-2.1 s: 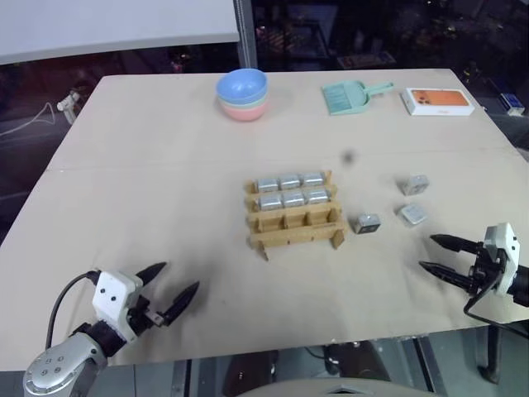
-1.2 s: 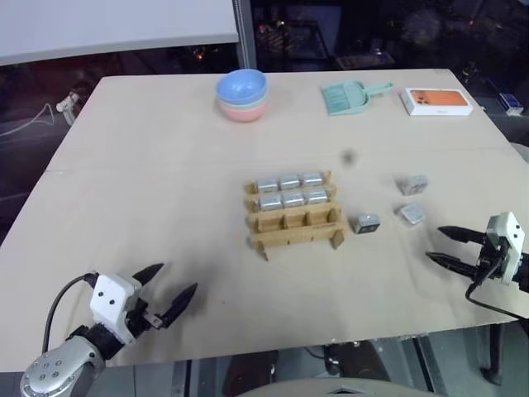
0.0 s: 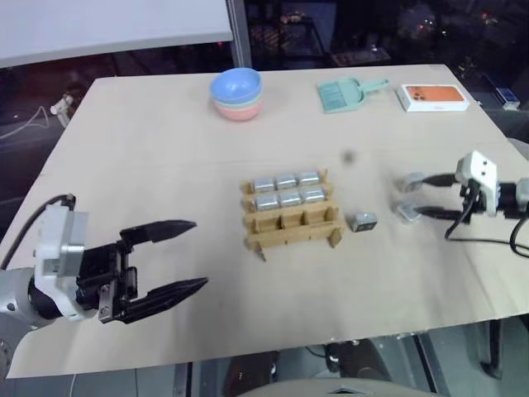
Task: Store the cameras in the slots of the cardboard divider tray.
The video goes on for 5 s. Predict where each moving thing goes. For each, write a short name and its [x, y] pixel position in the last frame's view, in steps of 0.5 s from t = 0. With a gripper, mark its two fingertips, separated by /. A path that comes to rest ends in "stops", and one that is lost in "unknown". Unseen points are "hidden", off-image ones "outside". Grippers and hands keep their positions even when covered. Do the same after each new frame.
small grey action camera: [411, 182] [407, 176] [407, 177] [407, 179] [408, 180] [409, 178] [384, 166] [317, 166] [272, 201] [264, 215] [269, 218]
left gripper: [197, 224]/[208, 280] [203, 221]/[211, 275] [202, 227]/[214, 282] [202, 225]/[213, 280] [201, 225]/[213, 280] [200, 226]/[213, 280] [197, 225]/[210, 277] [188, 215]/[203, 266] [185, 211]/[199, 260] stops
right gripper: [421, 180]/[413, 209] [414, 165]/[410, 194] [411, 166]/[410, 195] [414, 167]/[415, 197] [413, 164]/[413, 195] [408, 165]/[406, 187] [384, 159]/[383, 169] [322, 156]/[321, 170] [278, 191]/[276, 207] [268, 205]/[268, 220] [271, 208]/[273, 221]

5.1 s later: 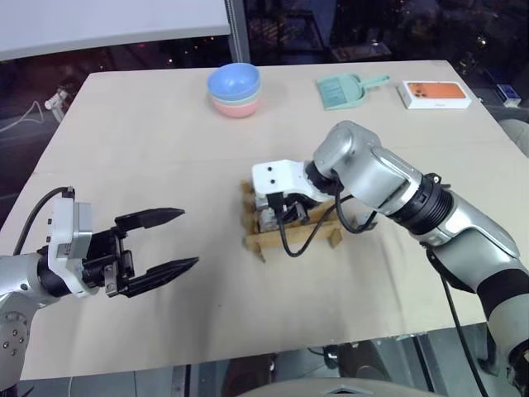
small grey action camera: hidden hidden [414, 214] [414, 214] [414, 213] [413, 213] [391, 193] [329, 170] [295, 176] [294, 179] [301, 196]
left gripper: [185, 212]/[199, 259] [185, 210]/[199, 257] [185, 209]/[198, 255] [187, 209]/[200, 255] [188, 209]/[199, 255] [188, 209]/[199, 255] [224, 193]/[239, 229] [282, 168]/[303, 193] [300, 165]/[318, 182] [301, 173]/[312, 183] [303, 189]/[315, 202]
right gripper: [272, 208]/[274, 222] [281, 195]/[282, 215] [292, 178]/[292, 208] [338, 182]/[335, 209] [373, 193]/[366, 212] [407, 203]/[397, 215] [390, 181]/[383, 200] [325, 156]/[324, 184] [293, 166]/[296, 195] [311, 165]/[309, 198] [388, 167]/[373, 205]

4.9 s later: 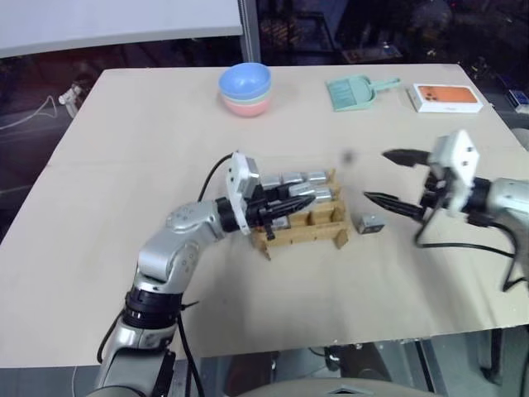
small grey action camera: [302, 192] [301, 209] [303, 210] [305, 208] [308, 207] [312, 207] [310, 207] [307, 208] [305, 211] [304, 215] [300, 216]
left gripper: [303, 185]/[316, 198] [303, 202]/[313, 217] [305, 201]/[314, 217] [307, 200]/[318, 215] [310, 198]/[319, 213] [314, 198]/[324, 213] [312, 199]/[321, 213] [310, 198]/[319, 216] [310, 195]/[317, 222] [298, 191]/[308, 225] [269, 187]/[278, 222]
right gripper: [382, 154]/[363, 194] [407, 203]/[401, 238] [407, 193]/[398, 226] [408, 189]/[397, 222] [408, 188]/[396, 220] [408, 187]/[397, 220] [408, 188]/[396, 221] [408, 189]/[396, 221] [408, 188]/[396, 221] [407, 188]/[394, 221] [391, 190]/[380, 224]

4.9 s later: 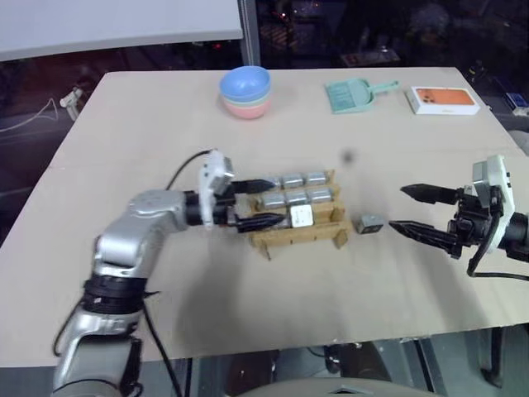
small grey action camera: [370, 224] hidden hidden hidden hidden hidden [370, 223] [369, 223] [367, 220] [355, 208] [325, 204]
left gripper: [277, 184]/[286, 217] [236, 202]/[245, 241] [195, 220]/[204, 266] [188, 222]/[196, 269] [189, 219]/[196, 266] [190, 217]/[197, 263] [195, 213]/[201, 260] [205, 213]/[208, 260] [210, 214]/[212, 262] [208, 216]/[209, 264] [205, 216]/[208, 263]
right gripper: [400, 189]/[388, 222] [355, 194]/[347, 228] [309, 200]/[305, 234] [299, 202]/[296, 227] [301, 204]/[300, 224] [303, 205]/[303, 222] [331, 182]/[331, 222] [356, 195]/[357, 233] [370, 204]/[370, 236] [358, 199]/[354, 215] [327, 192]/[326, 210]

